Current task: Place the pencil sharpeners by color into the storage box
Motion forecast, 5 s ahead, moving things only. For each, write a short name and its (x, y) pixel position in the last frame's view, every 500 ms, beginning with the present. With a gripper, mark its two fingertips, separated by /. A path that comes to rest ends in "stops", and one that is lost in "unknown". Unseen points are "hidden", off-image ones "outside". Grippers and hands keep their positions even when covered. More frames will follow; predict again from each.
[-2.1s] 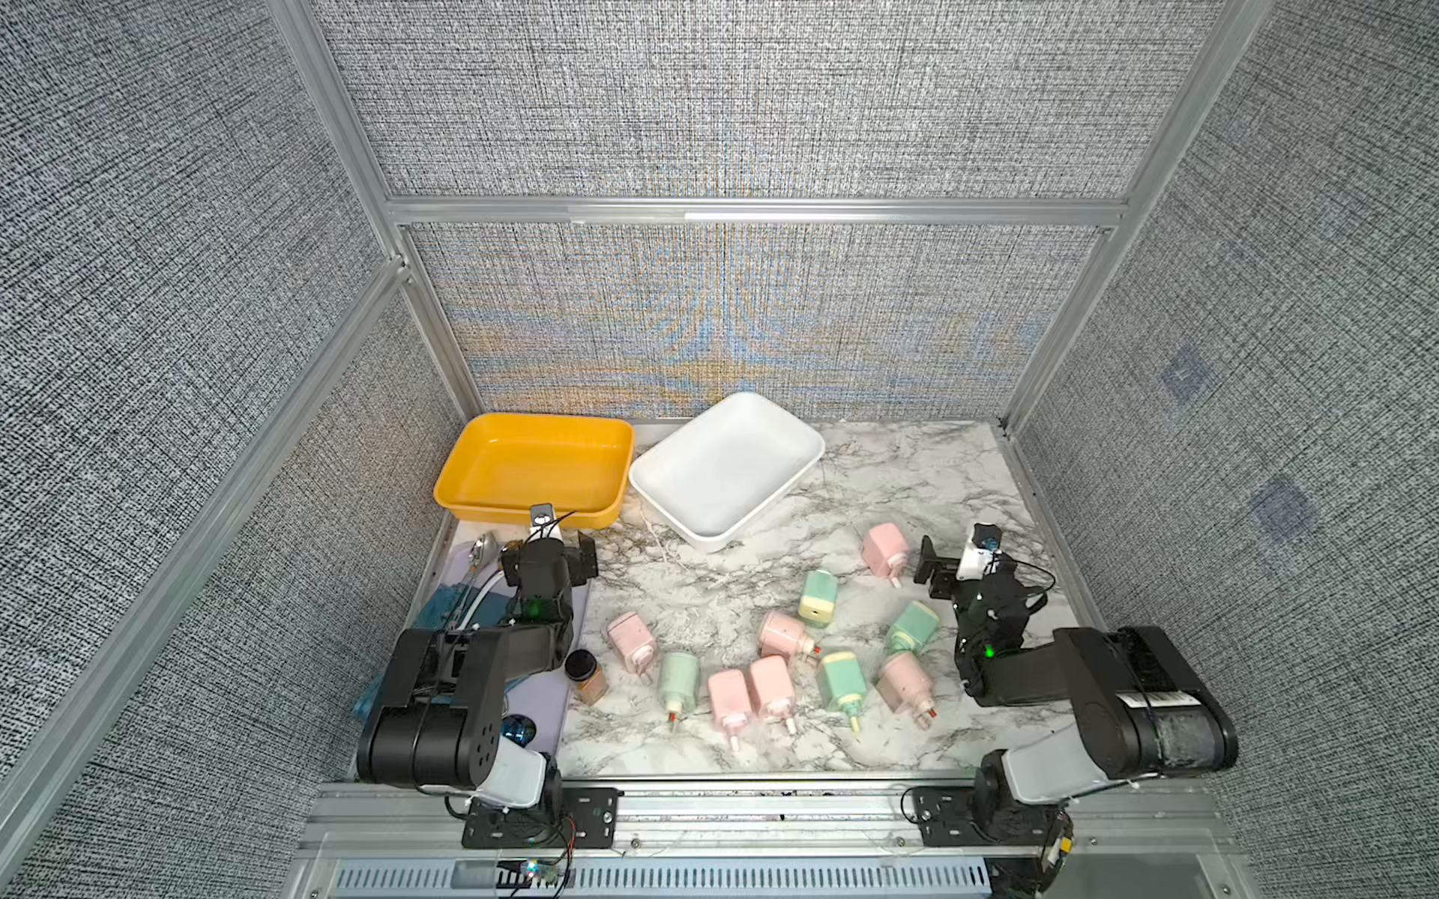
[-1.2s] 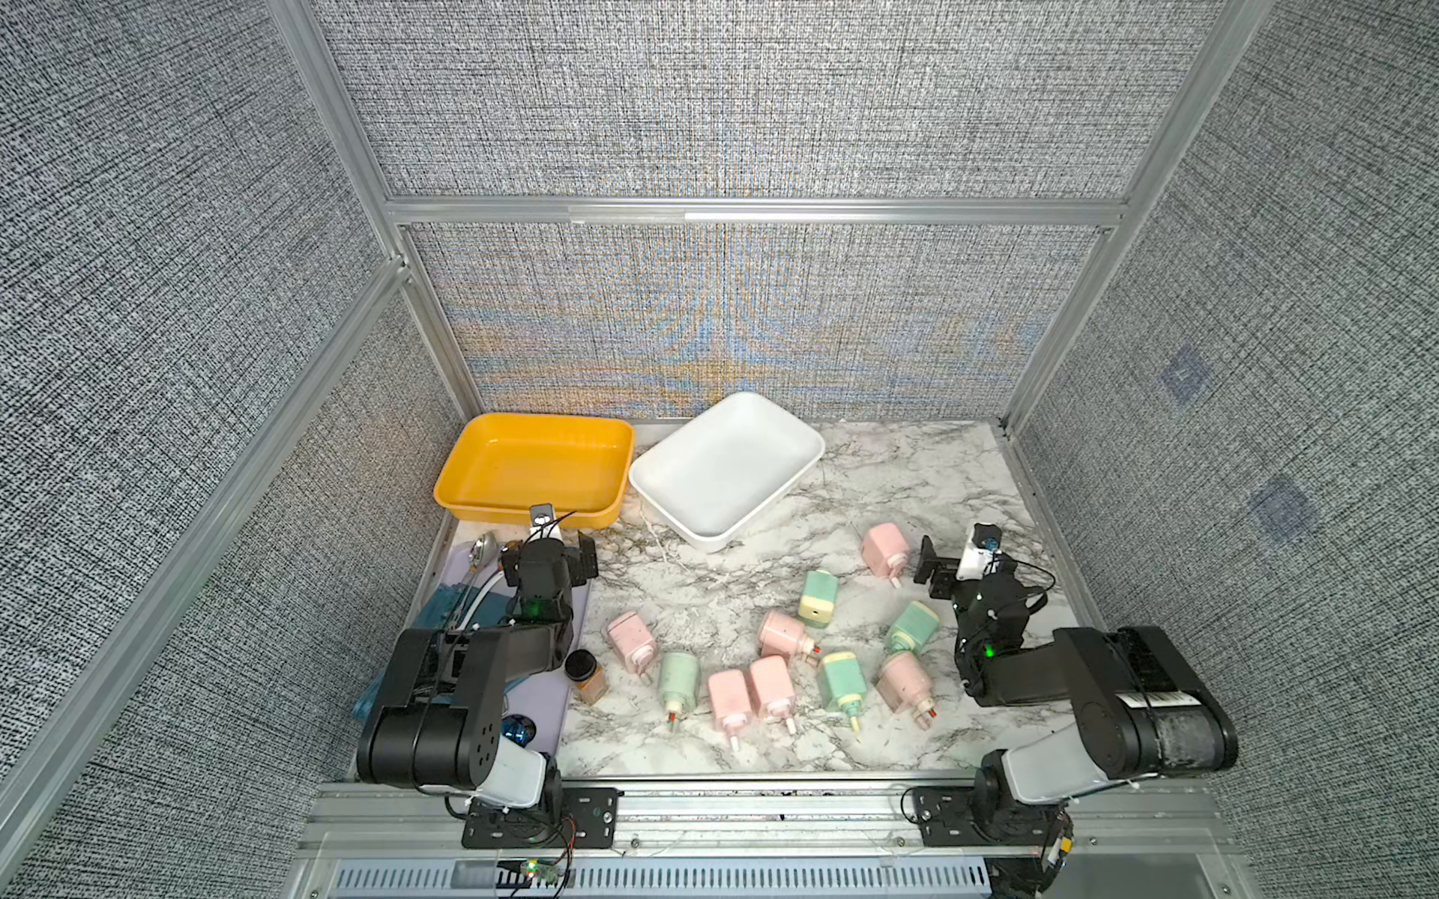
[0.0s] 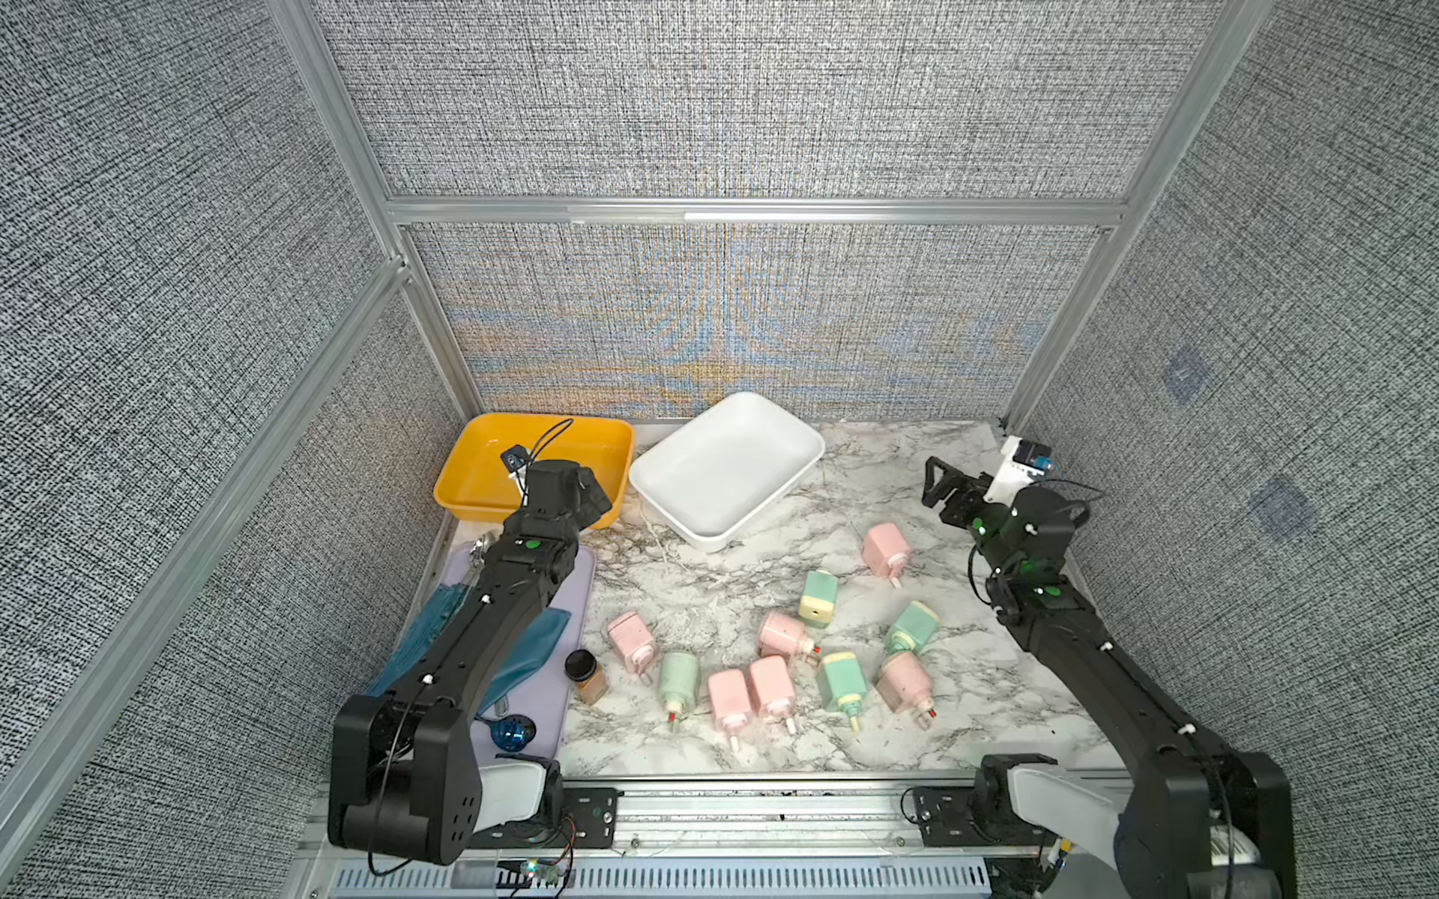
white tray: (726, 467) (726, 467) (726, 467) (732, 466) (768, 465) (814, 466) (844, 468) (860, 471) (870, 474) stops
robot's left gripper: (536, 514)/(587, 483) (608, 533)/(648, 495) (657, 525)/(687, 500) (676, 525)/(690, 514) (697, 509)/(702, 506) (727, 490)/(732, 489) (752, 478)/(756, 478) (768, 480)/(773, 480) (779, 486)/(785, 485) (766, 483)/(784, 481) (722, 473)/(775, 474)
robot's right gripper: (929, 460)/(978, 476) (853, 463)/(899, 471) (861, 480)/(911, 487) (884, 485)/(939, 492) (893, 486)/(949, 494) (895, 486)/(952, 493) (901, 485)/(959, 493) (907, 486)/(964, 495) (908, 484)/(964, 495) (906, 484)/(963, 496) (878, 498)/(923, 513)

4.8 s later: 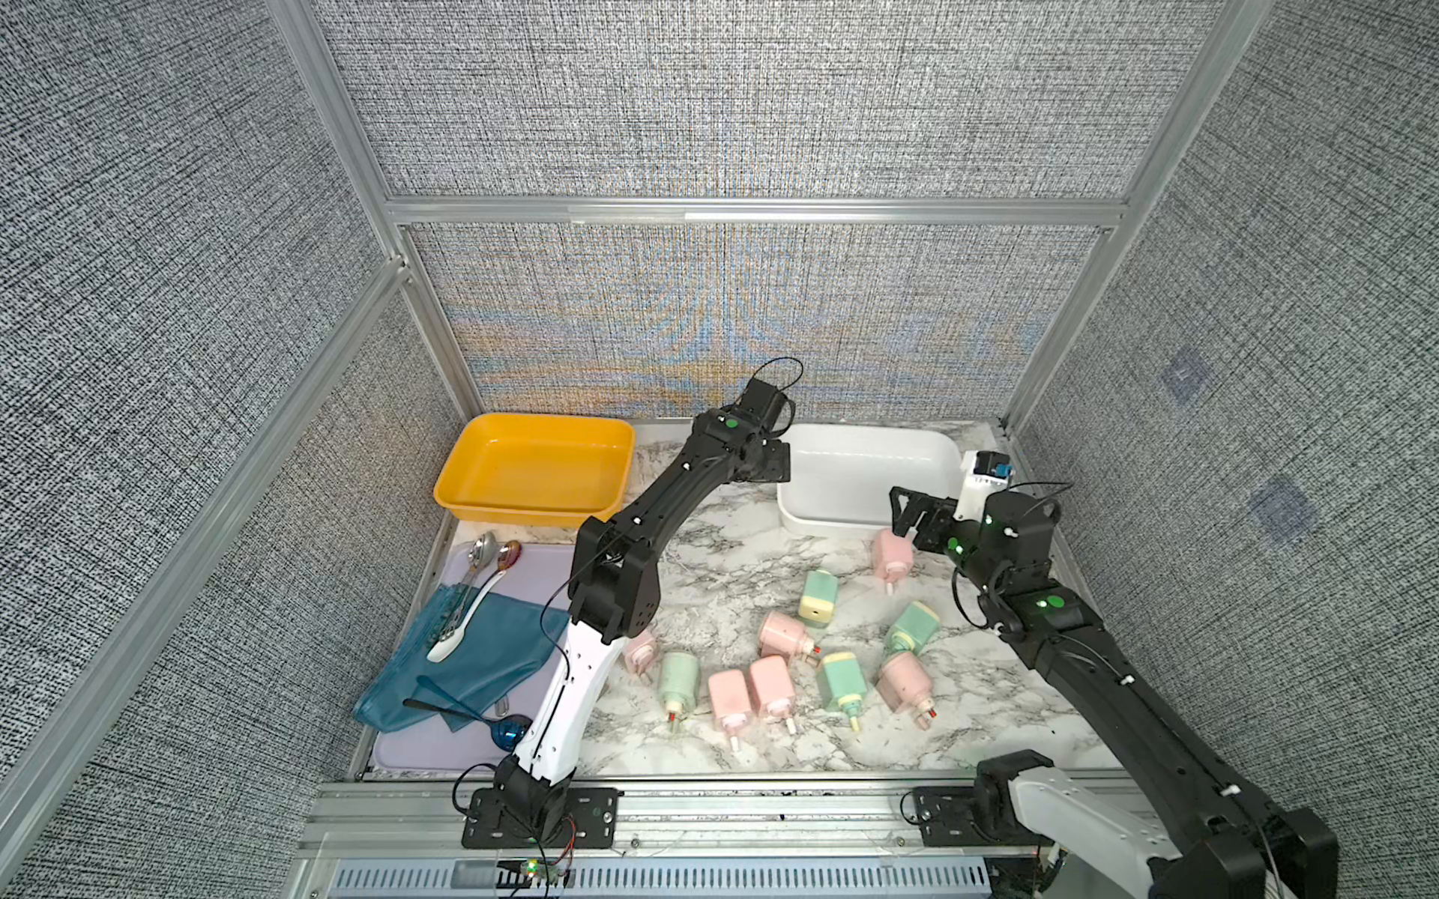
yellow tray: (535, 467) (535, 467) (535, 467) (535, 467) (537, 468) (546, 467) (561, 463) (591, 463) (625, 470) (654, 476) (670, 476)
robot's left gripper: (740, 471)/(782, 470) (690, 482)/(745, 494) (578, 506)/(636, 518) (587, 501)/(636, 511) (614, 482)/(640, 489) (631, 490)/(638, 491) (642, 490)/(648, 491) (674, 482)/(680, 483) (714, 484)/(720, 483) (742, 488)/(749, 486) (751, 481)/(769, 479)
robot's right gripper: (893, 490)/(945, 502) (852, 501)/(888, 520) (780, 491)/(821, 508) (782, 492)/(825, 508) (797, 491)/(841, 508) (824, 502)/(870, 520) (824, 501)/(872, 519) (827, 503)/(874, 522) stops

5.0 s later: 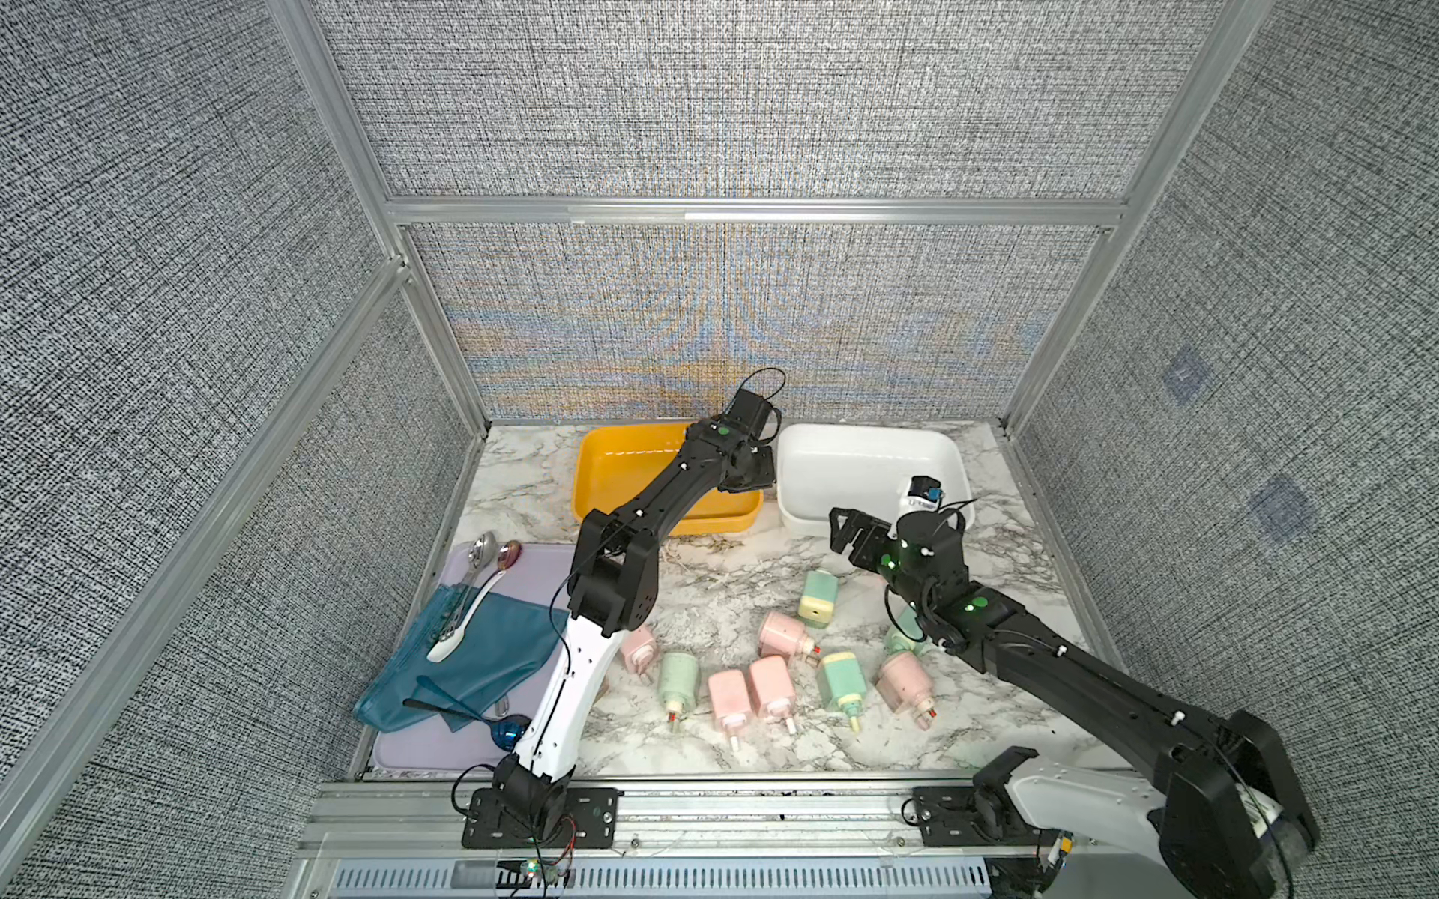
robot's left gripper: (751, 482)/(769, 479) (750, 476)/(799, 474) (752, 478)/(788, 477) (752, 484)/(778, 484) (753, 482)/(774, 482) (753, 479)/(769, 480) (752, 484)/(771, 485) (741, 487)/(762, 489) (732, 473)/(784, 478) (750, 486)/(800, 501) (746, 481)/(795, 500)
robot's right gripper: (832, 512)/(880, 530) (830, 510)/(877, 527) (831, 511)/(879, 528) (829, 512)/(875, 530) (827, 510)/(874, 528) (826, 509)/(872, 526) (826, 509)/(873, 526) (830, 511)/(877, 528) (868, 524)/(924, 534) (871, 541)/(925, 546) (873, 540)/(917, 543)

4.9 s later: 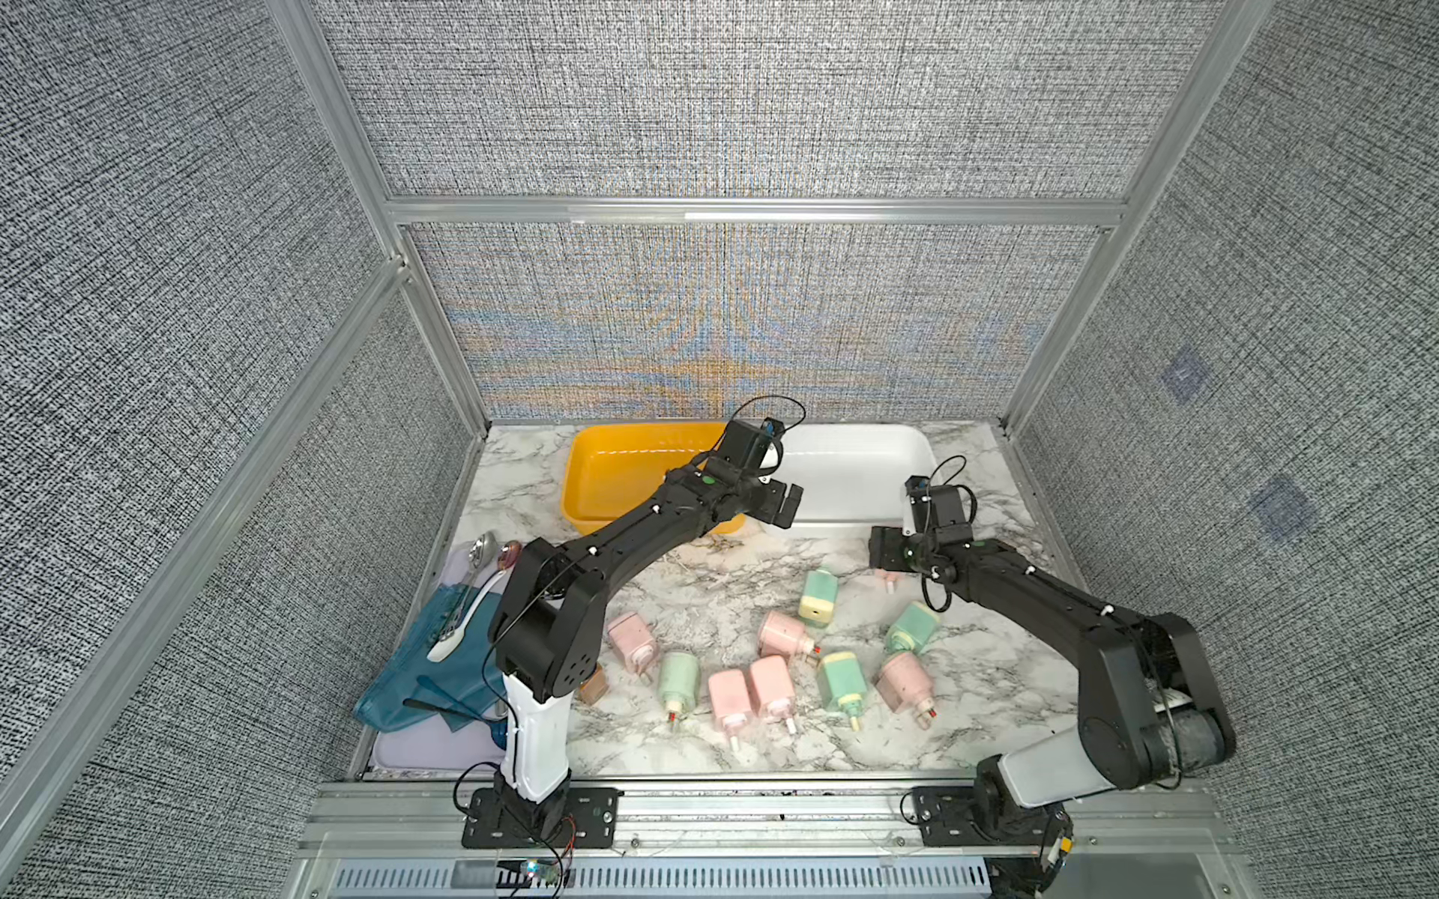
pink pencil sharpener: (893, 557) (893, 557) (894, 553) (890, 527) (882, 481) (897, 461) stops
robot's left gripper: (749, 482)/(798, 502) (733, 475)/(784, 491) (726, 478)/(778, 492) (722, 469)/(774, 478) (718, 468)/(768, 473) (717, 466)/(766, 470) (716, 471)/(764, 473) stops
robot's right gripper: (871, 543)/(917, 546) (875, 542)/(913, 545) (886, 543)/(912, 545) (879, 515)/(908, 515) (872, 468)/(900, 468) (886, 441)/(914, 440) (886, 445)/(912, 443) (888, 451)/(914, 449) (890, 449)/(917, 446) stops

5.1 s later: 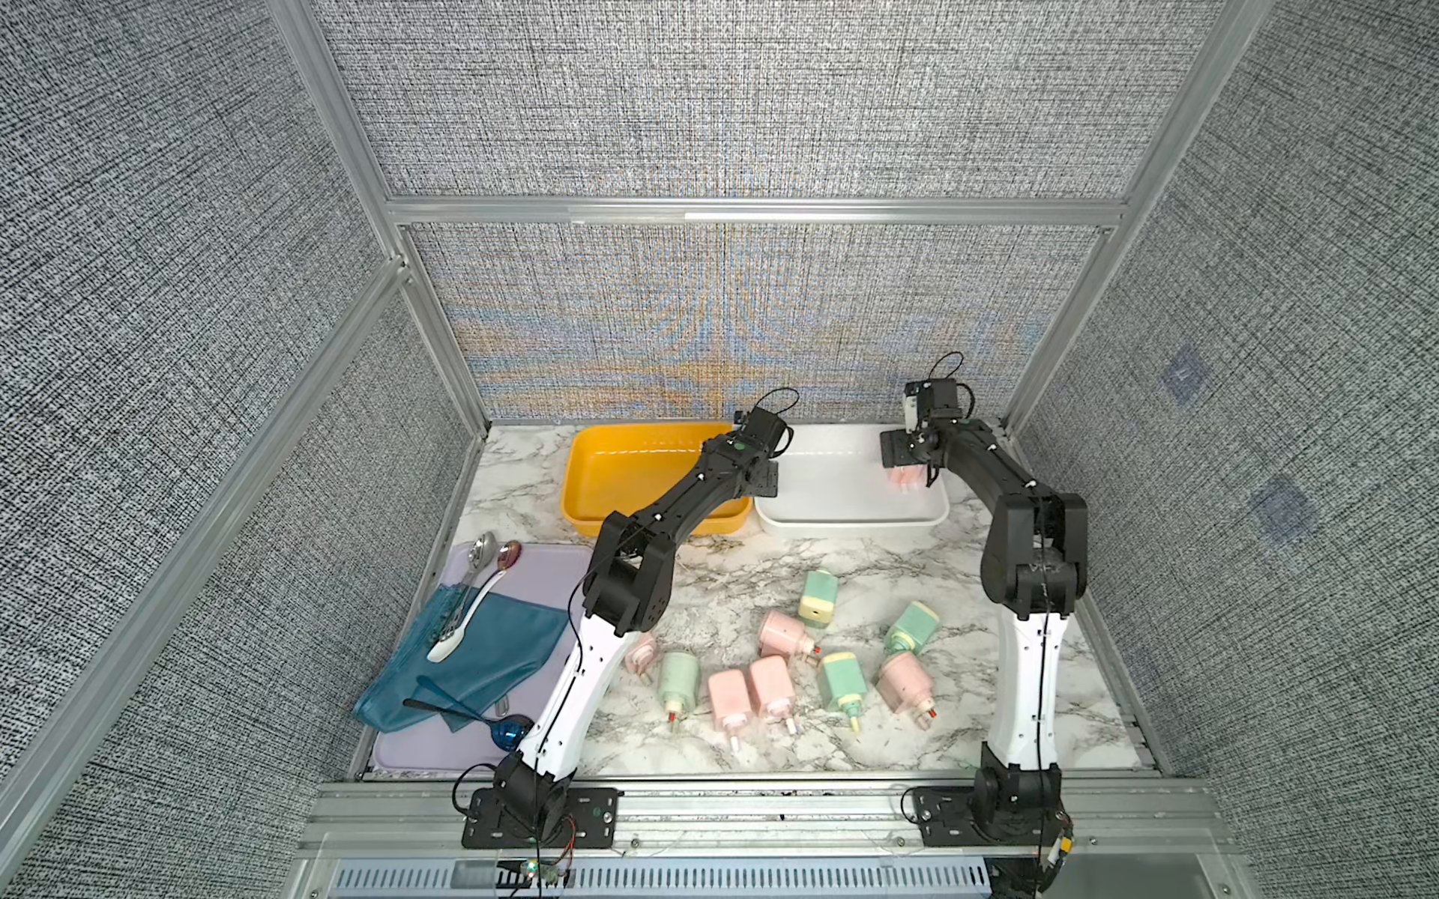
robot's left gripper: (712, 477)/(760, 480) (712, 477)/(760, 480) (715, 476)/(764, 479) (729, 473)/(780, 480) (731, 524)/(773, 554) (716, 550)/(751, 590) stops
robot's right gripper: (888, 450)/(934, 445) (890, 453)/(940, 446) (890, 452)/(940, 443) (862, 454)/(913, 444) (810, 502)/(856, 479) (771, 581)/(808, 552) (765, 642)/(791, 609) (768, 642)/(793, 613) (770, 642)/(796, 613) (766, 649)/(792, 618) (768, 633)/(784, 613)

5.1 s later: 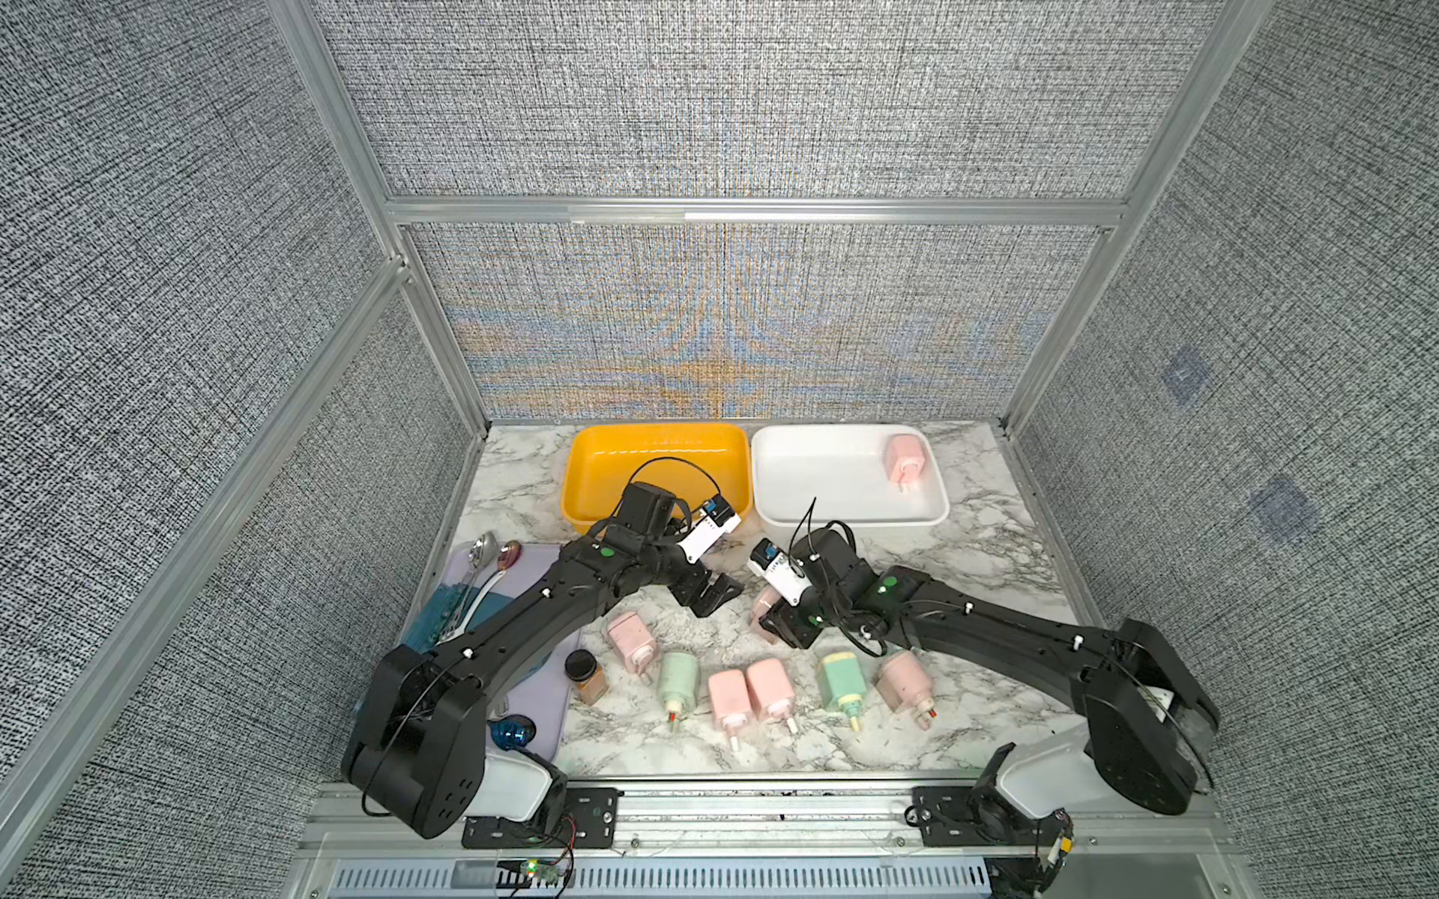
pink pencil sharpener: (778, 611) (802, 557) (833, 510) (860, 475) (855, 468) (847, 460) (855, 458) (863, 461) stops
robot's left gripper: (708, 549)/(741, 591) (717, 519)/(756, 552) (719, 482)/(769, 491) (737, 492)/(787, 497) (719, 480)/(770, 485) (712, 482)/(762, 488) stops
robot's right gripper: (763, 623)/(782, 601) (783, 561)/(809, 545) (831, 500)/(862, 493) (846, 465)/(877, 459) (843, 461)/(873, 455) (836, 458)/(864, 452) (843, 451)/(872, 446) (858, 457)/(886, 452) (858, 455)/(887, 450) (858, 456)/(893, 450) (854, 449)/(904, 439)

